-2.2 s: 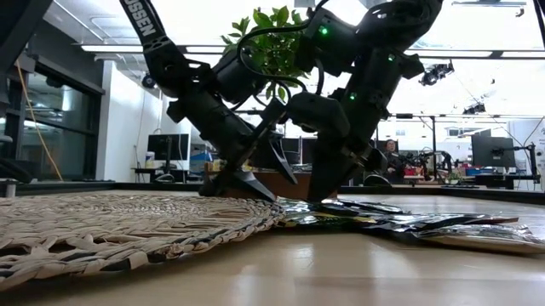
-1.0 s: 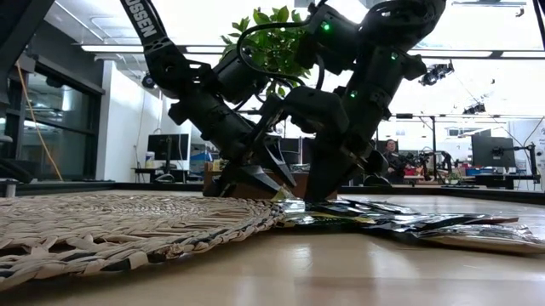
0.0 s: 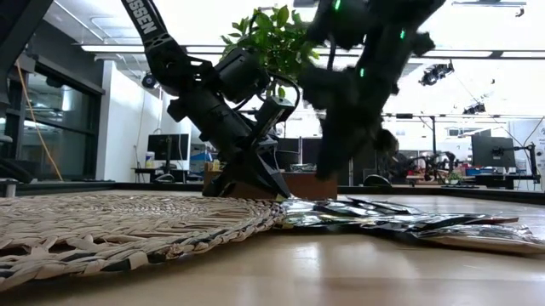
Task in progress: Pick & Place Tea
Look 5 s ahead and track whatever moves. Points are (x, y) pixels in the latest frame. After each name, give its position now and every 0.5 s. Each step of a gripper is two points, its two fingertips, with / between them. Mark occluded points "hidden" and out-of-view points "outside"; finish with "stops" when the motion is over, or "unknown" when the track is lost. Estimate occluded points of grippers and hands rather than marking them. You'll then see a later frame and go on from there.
yellow-green tea packet: (297, 204) (292, 191) (283, 174) (262, 138) (242, 115) (232, 141) (234, 160) (233, 164) stops
robot's left gripper: (281, 207)/(281, 207) (281, 200)/(281, 200) (276, 150)/(276, 150) (259, 89)/(259, 89) (233, 98)/(233, 98) (225, 124)/(225, 124) (229, 145)/(229, 145) (225, 147)/(225, 147) (227, 157)/(227, 157) (226, 159)/(227, 158) (228, 159)/(231, 150)
robot's right gripper: (323, 180)/(323, 180) (351, 116)/(351, 116) (385, 111)/(385, 111) (389, 106)/(389, 106) (385, 103)/(385, 103) stops

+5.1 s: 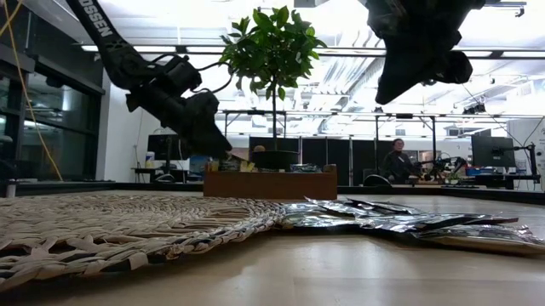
dark green tea packet: (330, 209) (330, 209) (330, 209) (330, 209) (330, 209) (330, 209) (335, 208) (336, 207) (338, 206) (344, 206) (339, 207)
robot's left gripper: (229, 157)/(232, 148) (233, 139)/(235, 129) (234, 135)/(234, 134) (259, 136)/(259, 136) (289, 175)/(289, 175) (285, 206)/(285, 206) (291, 230)/(291, 230) stops
robot's right gripper: (382, 103)/(382, 103) (385, 124)/(385, 124) (346, 153)/(346, 153) (345, 167)/(345, 167) (358, 180)/(359, 180) (353, 178)/(360, 181) (348, 177)/(364, 184) (335, 206)/(362, 216) (321, 205)/(345, 216) (362, 220)/(385, 224) (331, 186)/(354, 197)

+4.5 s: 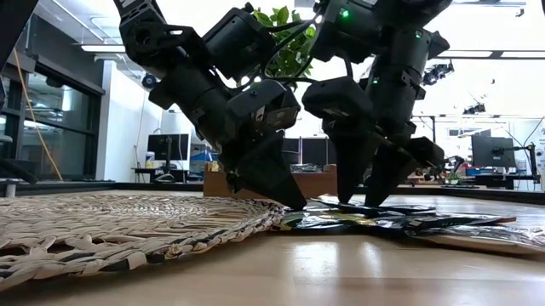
dark green tea packet: (344, 207) (339, 207) (339, 207) (339, 207) (338, 207) (338, 208) (337, 209) (333, 208) (334, 209) (362, 149) (368, 115)
round woven placemat: (124, 226) (124, 226) (124, 226) (124, 226) (124, 226) (124, 226) (124, 226) (116, 225) stops
robot's left gripper: (290, 231)/(290, 231) (290, 232)/(290, 232) (289, 232)/(289, 232) (289, 232)/(289, 232) (290, 232)/(290, 232) (290, 232)/(290, 232) (290, 232)/(290, 232) (284, 220)/(284, 220) (285, 163)/(285, 163) (272, 121)/(272, 121) (247, 99)/(247, 98)
robot's right gripper: (361, 217)/(384, 222) (332, 186)/(354, 197) (330, 188)/(353, 199) (330, 201)/(355, 212) (320, 202)/(346, 216) (326, 206)/(345, 216) (338, 213)/(339, 214) (333, 210)/(333, 210) (336, 207)/(336, 207) (358, 130)/(358, 130) (365, 97)/(365, 97)

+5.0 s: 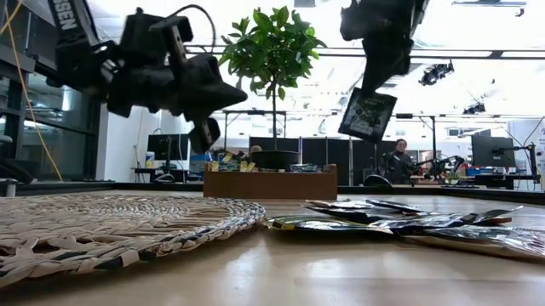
dark green tea packet: (368, 115) (339, 125) (313, 144) (309, 156) (310, 157) (305, 168) (305, 168) (305, 168) hidden hidden hidden
pink tea packet: (342, 205) (342, 205) (342, 205) (342, 205) (342, 205) (342, 205) (342, 205) (342, 205) (348, 202) (355, 200) (357, 200)
robot's left gripper: (247, 99)/(247, 98) (229, 94)/(229, 94) (230, 96)/(230, 96) (228, 105)/(228, 104) (228, 105)/(228, 105) (224, 113)/(224, 113) (236, 136)/(236, 136) (290, 165)/(290, 165) (330, 193)/(330, 193) (322, 220)/(322, 220) (320, 224)/(320, 224)
robot's right gripper: (365, 97)/(365, 97) (336, 109)/(336, 109) (309, 129)/(309, 129) (305, 142)/(305, 142) (306, 143)/(306, 143) (309, 144)/(309, 144) (323, 139)/(326, 142) (350, 152)/(359, 156) (364, 168)/(375, 176) (360, 168)/(374, 177) (371, 188)/(389, 201)

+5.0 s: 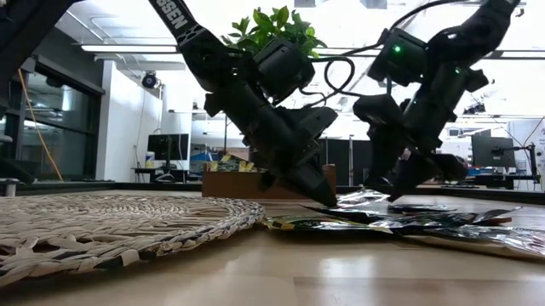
pink tea packet: (357, 200) (357, 200) (358, 201) (359, 202) (367, 193) (380, 176) (393, 160) (392, 151) (380, 148) (369, 145) (369, 148)
robot's left gripper: (320, 224)/(320, 224) (320, 225)/(320, 225) (320, 225)/(320, 225) (321, 226)/(321, 226) (302, 191)/(302, 191) (300, 182)/(300, 182) (349, 124)/(349, 124) (356, 124)/(356, 123) (363, 121)/(365, 107) (364, 119)/(365, 113) (363, 118)/(363, 118)
robot's right gripper: (371, 188)/(389, 201) (364, 186)/(379, 198) (360, 198)/(371, 208) (368, 205)/(368, 205) (365, 200)/(365, 200) (381, 157)/(381, 157) (406, 142)/(406, 142) (410, 140)/(410, 140) (383, 132)/(383, 132) (379, 131)/(379, 131) (376, 131)/(376, 132)

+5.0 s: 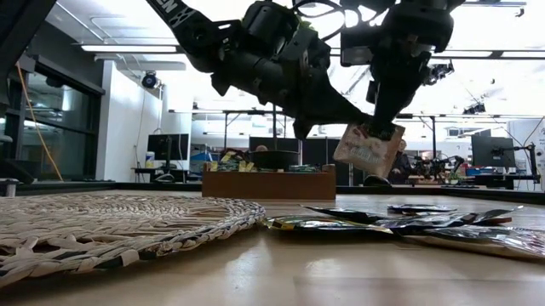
pink tea packet: (369, 148) (361, 162) (328, 144) (289, 143) (274, 158) (267, 166) (267, 169) stops
robot's left gripper: (363, 118)/(363, 118) (356, 133)/(356, 133) (324, 120)/(324, 120) (281, 128)/(281, 128) (271, 139)/(271, 139) (264, 147)/(264, 147) (266, 146)/(267, 145) (264, 147)/(270, 143) (263, 142)/(263, 142) (261, 148)/(261, 148) (256, 151)/(256, 151)
robot's right gripper: (376, 131)/(376, 132) (394, 123)/(393, 134) (423, 85)/(427, 96) (422, 83)/(427, 93) (422, 83)/(427, 93) (420, 82)/(425, 92) (415, 80)/(421, 91) (412, 78)/(419, 90) (407, 77)/(415, 89) (403, 76)/(411, 88) (393, 73)/(402, 84)

